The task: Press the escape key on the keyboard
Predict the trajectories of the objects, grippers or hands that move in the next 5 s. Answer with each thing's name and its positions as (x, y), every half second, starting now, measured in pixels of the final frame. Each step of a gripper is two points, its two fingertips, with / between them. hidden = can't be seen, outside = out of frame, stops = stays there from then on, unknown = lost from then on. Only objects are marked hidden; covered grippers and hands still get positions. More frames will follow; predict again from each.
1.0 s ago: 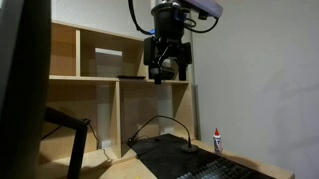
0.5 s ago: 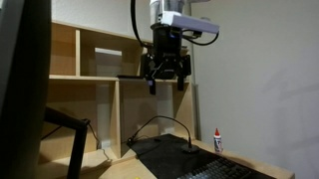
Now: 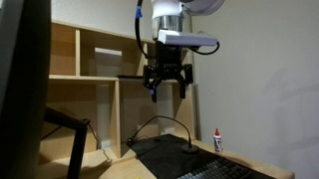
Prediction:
gripper: (180, 97)/(155, 101) (176, 131)/(151, 133) (177, 136)/(152, 138) (176, 155)/(152, 155) (175, 158)/(152, 158) (175, 170)/(153, 166) (173, 172)/(152, 166) (172, 172)/(151, 165) (171, 177)/(150, 169) (172, 176)/(152, 169) outside/(152, 172)

